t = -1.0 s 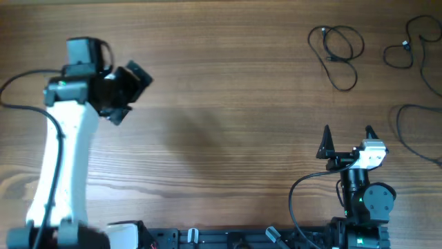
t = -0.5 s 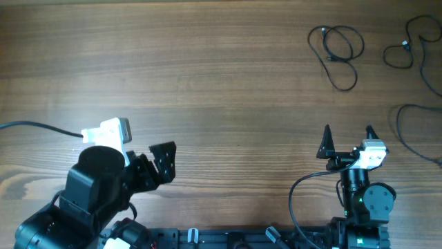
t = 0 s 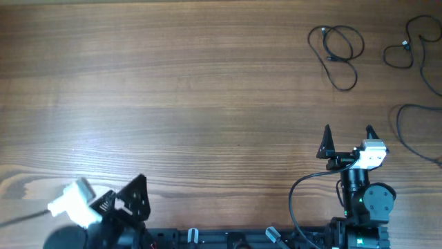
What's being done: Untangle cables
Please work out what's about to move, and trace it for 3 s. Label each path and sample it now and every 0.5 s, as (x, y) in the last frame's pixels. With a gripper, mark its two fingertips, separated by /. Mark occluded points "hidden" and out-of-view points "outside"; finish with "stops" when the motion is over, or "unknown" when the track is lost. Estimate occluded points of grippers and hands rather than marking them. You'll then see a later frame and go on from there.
robot's left gripper: (115, 188)/(143, 174) (114, 143)/(148, 141) (128, 132)/(159, 132) (133, 129)/(169, 137) stops

